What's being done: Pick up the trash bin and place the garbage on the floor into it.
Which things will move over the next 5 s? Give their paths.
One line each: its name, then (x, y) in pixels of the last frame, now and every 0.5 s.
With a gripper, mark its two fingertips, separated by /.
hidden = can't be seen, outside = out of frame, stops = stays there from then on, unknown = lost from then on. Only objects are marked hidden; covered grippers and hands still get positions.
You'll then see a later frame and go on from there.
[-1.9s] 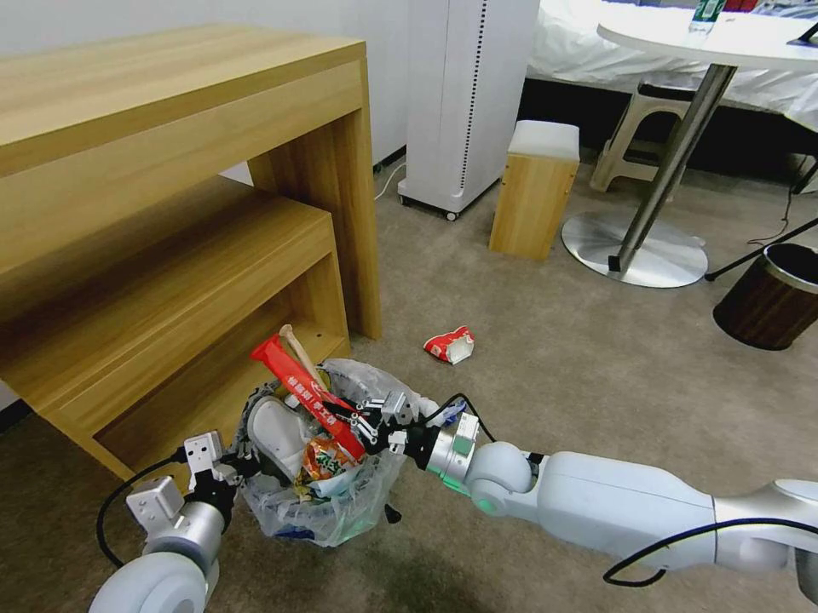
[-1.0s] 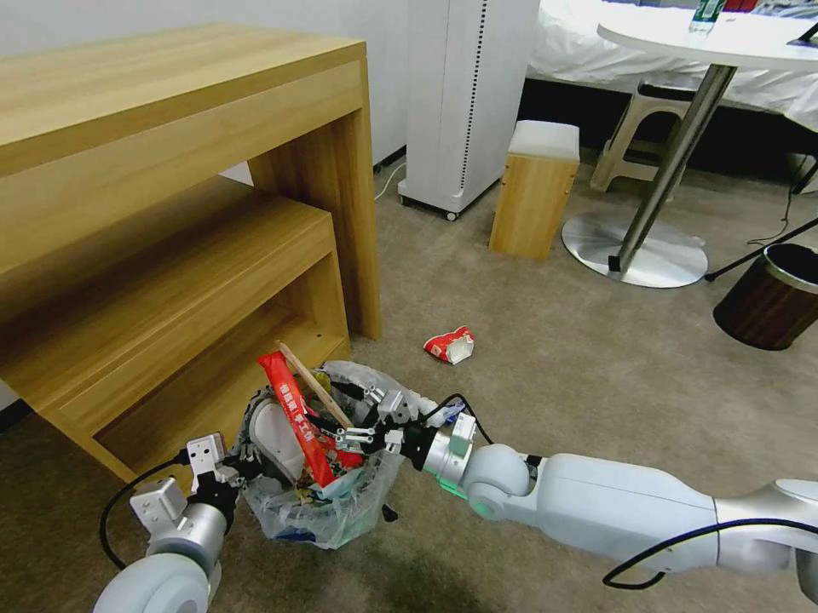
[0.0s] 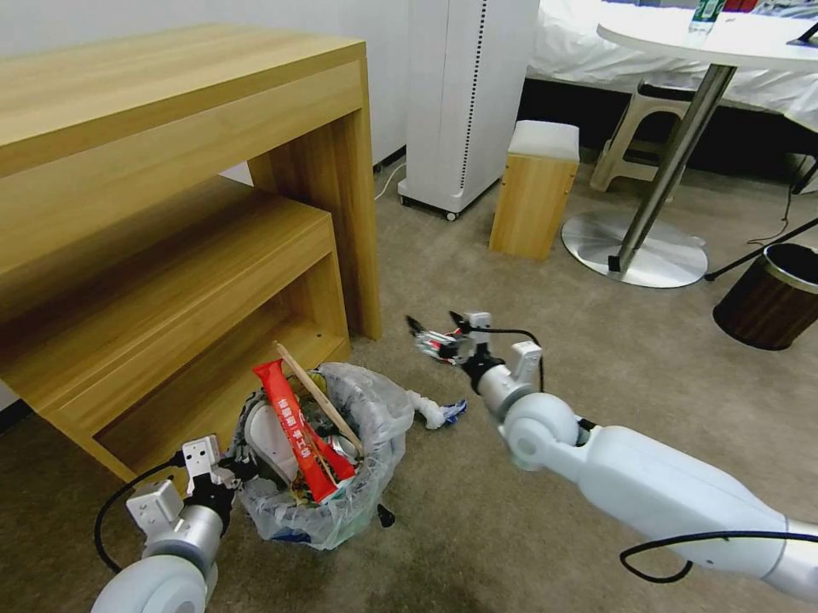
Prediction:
trash bin with plastic liner: (322, 456) (292, 467) (272, 475) (277, 480) (287, 481) (295, 479) (300, 477) (303, 476) stops
chopsticks with red sleeve: (307, 425) (278, 439) (259, 447) (263, 450) (272, 451) (280, 449) (283, 448) stops
white and blue plastic wrapper: (433, 410) (433, 410) (433, 410) (433, 410) (433, 410) (433, 410) (433, 410) (433, 410) (437, 409) (430, 355) (377, 363)
robot's left gripper: (253, 433)/(254, 433) (236, 442)/(237, 442) (197, 465)/(197, 465) (209, 465)/(210, 465) (216, 464)/(216, 464) (225, 460)/(225, 460) (233, 458)/(234, 458) (233, 458)/(234, 458) (236, 457)/(236, 456) (234, 457)/(234, 457) (238, 451)/(239, 451)
robot's right gripper: (455, 315)/(412, 319) (505, 342)/(462, 348) (506, 340)/(463, 348) (501, 342)/(459, 351) (499, 358)/(459, 367) (500, 392)/(464, 403) (458, 393)/(426, 412) (453, 399)/(424, 421) (446, 410)/(436, 418) (448, 382)/(448, 382) (348, 304)/(348, 304)

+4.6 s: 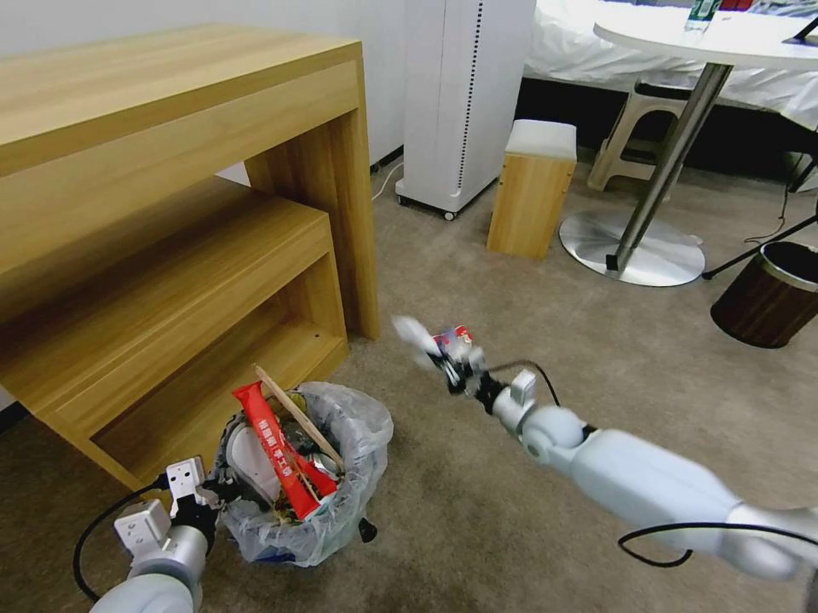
white and blue plastic wrapper: (428, 341) (364, 368) (300, 395) (280, 414) (287, 419) (284, 415) (303, 414) (308, 422) (306, 432) (303, 438) (304, 443)
robot's right gripper: (432, 356)/(432, 356) (326, 315)/(325, 315) (294, 401)/(294, 401) (296, 434)/(296, 434) (303, 436)/(303, 436) (300, 425)/(284, 448) (322, 421)/(289, 468) (334, 424)/(300, 472) (346, 424)/(314, 469) (347, 362)/(307, 397) (477, 293)/(431, 304)

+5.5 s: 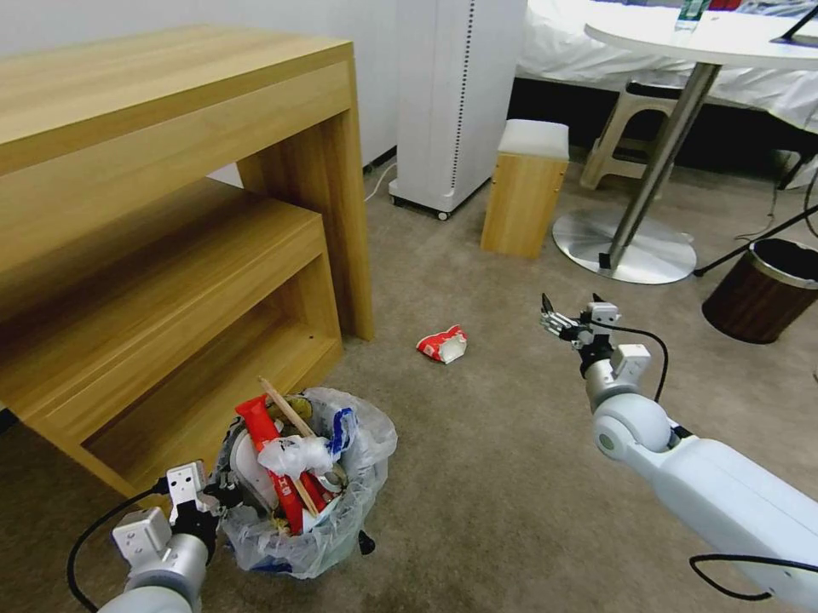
crushed red paper cup: (442, 345) (419, 344) (419, 348) (418, 353) (419, 368) (420, 385) (421, 393) stops
robot's right gripper: (594, 295)/(543, 295) (606, 315)/(554, 312) (600, 311)/(547, 311) (592, 314)/(540, 314) (587, 316)/(535, 316) (581, 315)/(531, 316) (578, 315)/(527, 316) (578, 314)/(527, 316) (576, 311)/(526, 314) (540, 303)/(495, 311) (532, 337)/(490, 343)

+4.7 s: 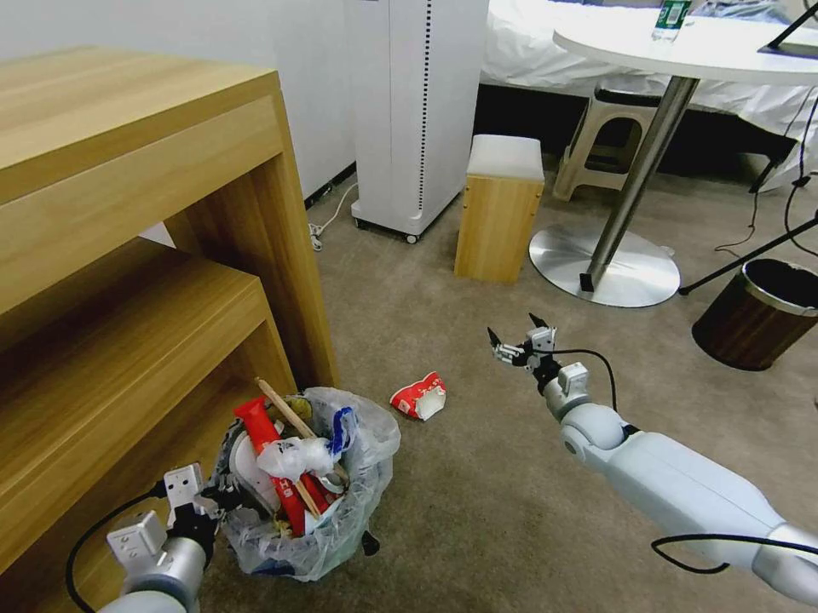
crushed red paper cup: (421, 395) (421, 395) (421, 395) (421, 395) (421, 395) (421, 395) (424, 395) (438, 378) (421, 325) (355, 309) (307, 372)
robot's right gripper: (532, 315)/(490, 330) (516, 351)/(476, 350) (476, 372)/(437, 367) (468, 383)/(430, 377) (446, 392)/(408, 385) (446, 398)/(420, 394) (436, 402)/(430, 402) (445, 400)/(445, 400) (463, 338)/(463, 338) (378, 306)/(378, 306) (336, 374)/(336, 374)

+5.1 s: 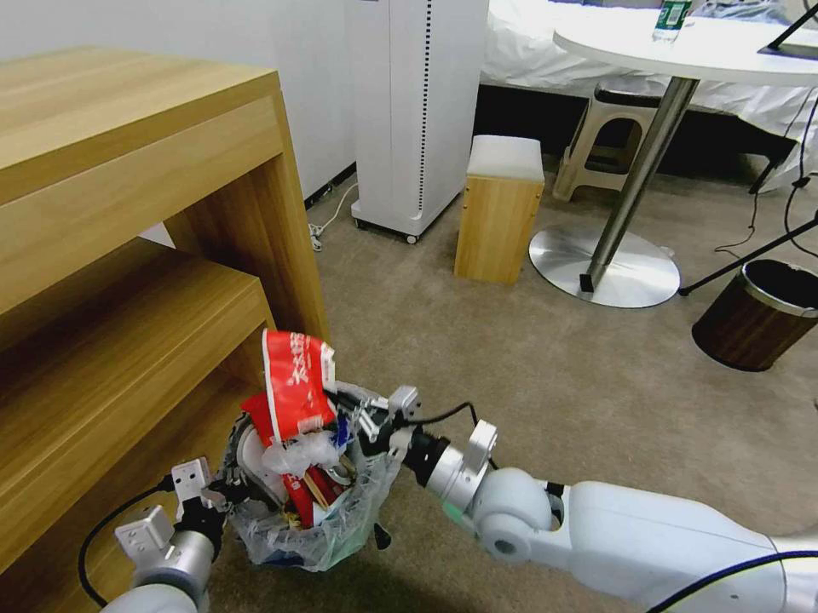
trash bin with plastic liner: (311, 476) (311, 474) (312, 473) (313, 475) (311, 485) (309, 493) (307, 493) (308, 485) (311, 475) stops
chopsticks with red sleeve: (293, 455) (292, 454) (292, 453) (294, 455) (292, 464) (290, 472) (289, 475) (291, 465) (298, 453) stops
white and blue plastic wrapper: (308, 446) (309, 445) (311, 445) (313, 448) (314, 459) (313, 468) (310, 469) (311, 458) (316, 446) stops
crushed red paper cup: (298, 384) (301, 416) (304, 441) (303, 450) (304, 478) (303, 496) (300, 496) (303, 482) (314, 465) stops
robot's left gripper: (244, 455)/(244, 455) (241, 452)/(242, 452) (243, 450)/(243, 450) (243, 451)/(243, 451) (242, 457)/(242, 456) (241, 471)/(242, 470) (243, 478)/(243, 478) (246, 487)/(246, 487) (237, 468)/(263, 460) (221, 460)/(260, 448) (202, 447)/(257, 434)
robot's right gripper: (331, 383)/(330, 383) (332, 428)/(331, 428) (332, 446)/(331, 446) (329, 440)/(321, 448) (349, 413)/(317, 442) (397, 323)/(352, 348) (441, 275)/(397, 288) (449, 267)/(406, 277) (458, 267)/(417, 276) (462, 262)/(422, 269) (527, 251)/(480, 250)

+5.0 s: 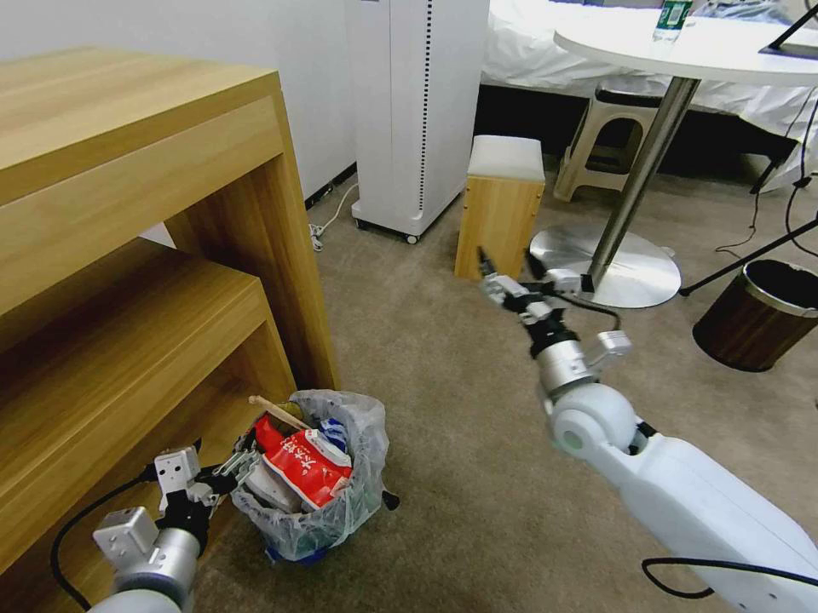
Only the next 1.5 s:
robot's left gripper: (202, 447)/(257, 434) (183, 429)/(248, 418) (183, 428)/(252, 422) (180, 438)/(250, 432)
robot's right gripper: (527, 251)/(480, 250) (693, 263)/(631, 245) (685, 316)/(624, 300) (601, 345)/(547, 337)

